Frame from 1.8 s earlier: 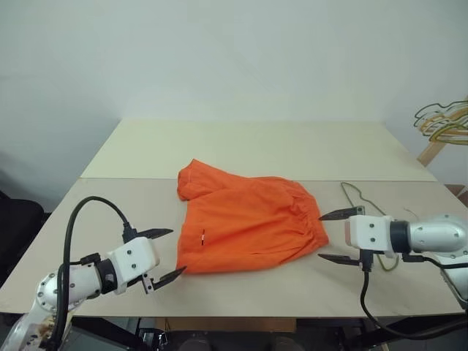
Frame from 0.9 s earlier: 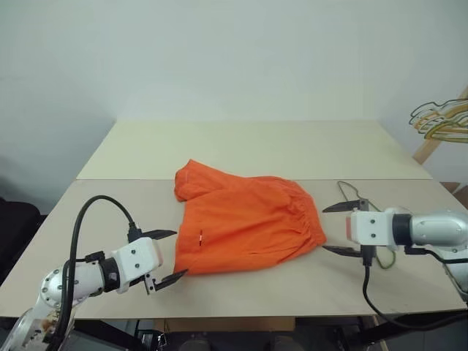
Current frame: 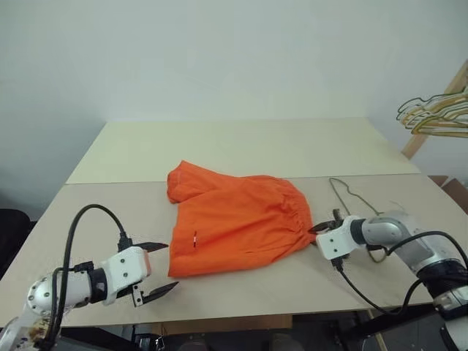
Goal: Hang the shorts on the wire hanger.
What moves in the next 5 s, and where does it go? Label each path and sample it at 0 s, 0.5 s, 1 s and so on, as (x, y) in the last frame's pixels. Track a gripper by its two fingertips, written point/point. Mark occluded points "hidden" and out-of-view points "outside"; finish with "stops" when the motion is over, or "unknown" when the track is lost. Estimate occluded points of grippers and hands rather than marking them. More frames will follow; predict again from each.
orange shorts: (235, 222) (231, 222) (228, 221) (224, 236) (219, 156) (212, 133) (212, 198) (216, 237) (219, 245) stops
green wire hanger: (363, 215) (361, 214) (359, 212) (360, 213) (363, 213) (353, 208) (355, 210) (361, 213) (360, 212) stops
left gripper: (169, 246)/(178, 282) (169, 250)/(174, 286) (168, 257)/(173, 273) (151, 287)/(153, 293) (142, 128)/(145, 133) (126, 107)/(128, 111) (130, 239)/(131, 243) (143, 301)/(142, 319) (131, 295)/(130, 336) (163, 243)/(170, 286) (187, 221)/(199, 264)
right gripper: (308, 231)/(309, 240) (302, 233)/(303, 237) (300, 233)/(301, 236) (304, 260)/(305, 264) (298, 143)/(298, 148) (292, 119)/(292, 123) (290, 206)/(292, 210) (296, 252)/(304, 263) (309, 244)/(329, 274) (327, 221)/(335, 232) (332, 217)/(335, 221)

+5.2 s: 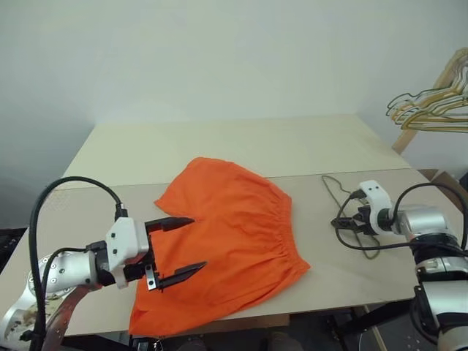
green wire hanger: (356, 213) (354, 214) (335, 204) (273, 149) (248, 143) (243, 146) (236, 139) (221, 124) (230, 128) (229, 127) (243, 116)
left gripper: (195, 221)/(207, 263) (197, 223)/(209, 265) (197, 186)/(220, 215) (216, 151)/(239, 151) (223, 146)/(237, 141) (228, 142)/(230, 142) (218, 138)/(220, 138) (191, 125)/(193, 127) (196, 128)/(198, 130) (198, 127)/(200, 129) (206, 155)/(215, 170)
right gripper: (331, 222)/(333, 224) (341, 221)/(342, 223) (328, 214)/(329, 216) (273, 176)/(273, 179) (253, 176)/(252, 179) (253, 177)/(246, 188) (260, 184)/(248, 206) (268, 204)/(266, 221) (259, 209)/(261, 224) (254, 213)/(255, 218) (257, 204)/(257, 207)

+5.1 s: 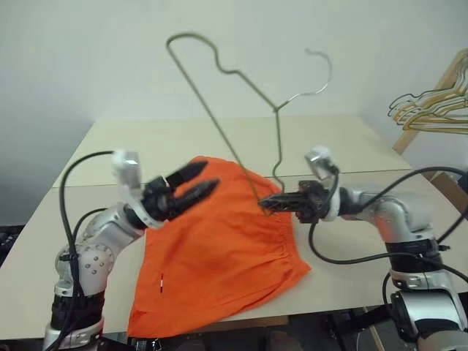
orange shorts: (216, 246) (215, 246) (214, 247) (213, 248) (214, 247) (216, 245) (216, 240) (214, 233) (213, 227) (207, 233) (203, 238)
green wire hanger: (247, 114) (294, 151) (321, 205) (341, 247) (330, 240) (310, 226) (295, 210) (287, 191) (278, 173) (263, 179) (253, 186)
left gripper: (208, 162)/(219, 181) (216, 197)/(230, 225) (220, 211)/(231, 244) (223, 221)/(232, 258) (221, 220)/(231, 256) (222, 221)/(232, 257) (222, 205)/(233, 241) (222, 176)/(232, 213) (222, 148)/(232, 185) (219, 147)/(227, 178) (216, 163)/(223, 186)
right gripper: (258, 202)/(258, 204) (298, 228)/(298, 230) (331, 267)/(331, 269) (357, 298)/(357, 300) (349, 290)/(349, 293) (330, 271)/(330, 273) (317, 253)/(317, 255) (308, 234)/(308, 236) (299, 214)/(300, 216) (293, 214)/(293, 216) (289, 214)/(289, 216)

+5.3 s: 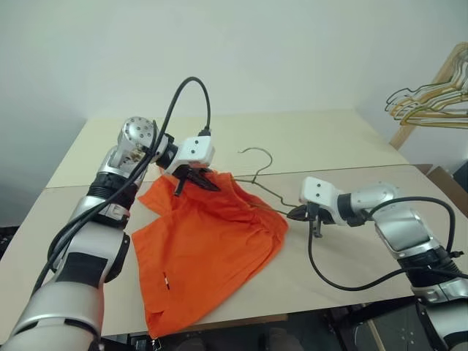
orange shorts: (200, 241) (199, 242) (192, 237) (190, 236) (188, 235) (198, 235) (210, 237) (227, 233) (233, 231) (246, 230) (258, 225)
green wire hanger: (247, 190) (245, 196) (234, 182) (231, 175) (230, 171) (224, 171) (218, 180) (223, 178) (233, 181) (242, 176) (249, 168)
left gripper: (214, 172)/(220, 190) (214, 185)/(218, 191) (206, 177)/(208, 179) (202, 172)/(204, 174) (200, 168)/(202, 171) (195, 170)/(197, 173) (188, 177)/(191, 179) (190, 176)/(192, 178) (199, 182)/(201, 184) (208, 180)/(210, 182) (216, 174)/(218, 176)
right gripper: (287, 214)/(287, 216) (285, 210)/(283, 222) (315, 207)/(303, 225) (303, 208)/(294, 222) (279, 211)/(275, 219) (270, 210)/(270, 212) (285, 207)/(285, 209) (290, 194)/(290, 197) (275, 176)/(274, 181) (294, 171)/(292, 189) (301, 167)/(295, 187)

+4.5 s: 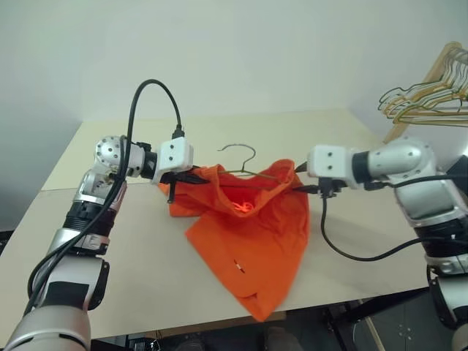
orange shorts: (246, 230) (258, 225) (264, 227) (265, 229) (268, 223) (272, 220) (272, 221) (272, 220) (273, 219) (291, 216) (336, 211)
green wire hanger: (242, 176) (249, 168) (254, 170) (252, 168) (260, 159) (266, 155) (266, 155) (268, 153) (270, 151) (306, 146) (384, 150)
left gripper: (208, 180)/(210, 182) (216, 174)/(218, 176) (219, 174)/(222, 176) (219, 175)/(221, 177) (206, 157)/(210, 178) (198, 154)/(201, 178) (192, 170)/(194, 174) (190, 169)/(192, 172) (192, 155)/(195, 176) (189, 136)/(198, 168) (203, 132)/(218, 168)
right gripper: (294, 171)/(292, 189) (301, 167)/(295, 187) (298, 167)/(292, 186) (295, 180)/(292, 186) (302, 178)/(300, 181) (308, 176)/(306, 179) (308, 176)/(306, 180) (309, 175)/(307, 178) (310, 174)/(308, 178) (335, 176)/(334, 179) (393, 174)/(393, 178)

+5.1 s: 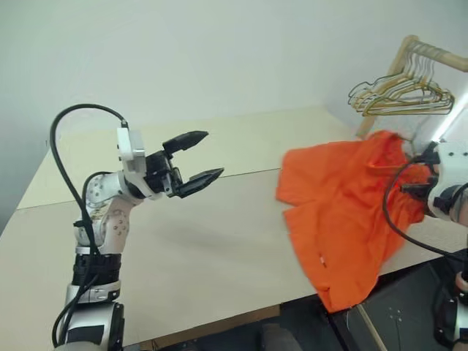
orange shorts: (349, 209) (409, 201) (423, 192) (426, 196) (426, 196) (427, 198) (426, 207) (427, 210) (427, 211) (440, 221) (457, 234)
left gripper: (208, 133)/(224, 169) (229, 115)/(249, 147) (232, 124)/(251, 157) (233, 126)/(252, 160) (232, 127)/(252, 161) (230, 129)/(249, 165) (233, 131)/(252, 166) (233, 130)/(252, 166) (231, 131)/(251, 167) (198, 150)/(218, 182) (175, 167)/(197, 195)
right gripper: (409, 173)/(409, 177) outside outside outside outside outside outside outside outside (379, 96)/(354, 121) (295, 146)/(281, 174)

